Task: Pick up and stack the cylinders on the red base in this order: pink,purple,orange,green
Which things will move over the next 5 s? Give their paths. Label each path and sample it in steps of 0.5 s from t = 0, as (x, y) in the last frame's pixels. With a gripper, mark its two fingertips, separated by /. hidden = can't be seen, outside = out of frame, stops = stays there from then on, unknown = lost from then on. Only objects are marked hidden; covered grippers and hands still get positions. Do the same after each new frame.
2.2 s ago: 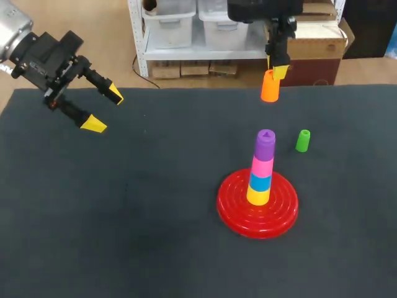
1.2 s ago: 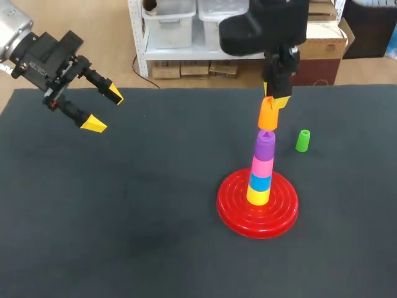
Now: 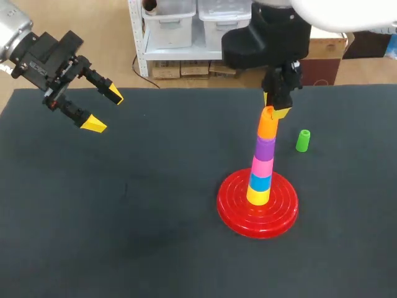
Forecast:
robot's right gripper: (277, 115)/(272, 106) (276, 121)/(271, 112) (277, 119)/(273, 110) (271, 123)/(267, 115) (283, 105)/(272, 83) (332, 115)/(335, 84) (319, 141)/(324, 115) (315, 134)/(323, 113) (316, 135)/(324, 114) (318, 137)/(328, 117) (310, 133)/(320, 113)

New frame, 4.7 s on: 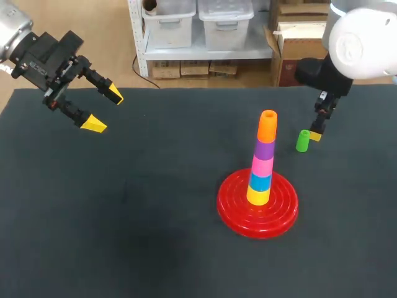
green cylinder: (303, 141) (303, 141) (303, 141) (303, 141) (303, 141) (303, 141) (303, 141) (302, 137) (301, 115) (304, 89) (308, 61)
robot's right gripper: (315, 138)/(325, 118) (304, 132)/(313, 113) (302, 139)/(312, 120) (302, 136)/(313, 118) (304, 136)/(314, 116) (302, 142)/(313, 122) (301, 143)/(310, 127) (303, 138)/(309, 128) (303, 117)/(306, 111) (287, 68)/(285, 59) (311, 51)/(306, 40)

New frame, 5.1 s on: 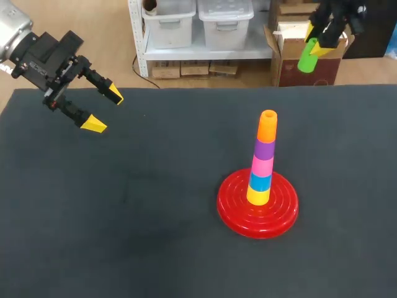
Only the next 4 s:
green cylinder: (309, 56) (297, 59) (288, 69) (281, 83) (274, 98) (271, 103) stops
robot's right gripper: (314, 52)/(310, 41) (306, 53)/(302, 42) (291, 69)/(283, 59) (276, 97)/(267, 88) (278, 99)/(270, 91) (271, 97)/(262, 89) (274, 100)/(265, 92) (276, 103)/(267, 95) (273, 97)/(264, 88)

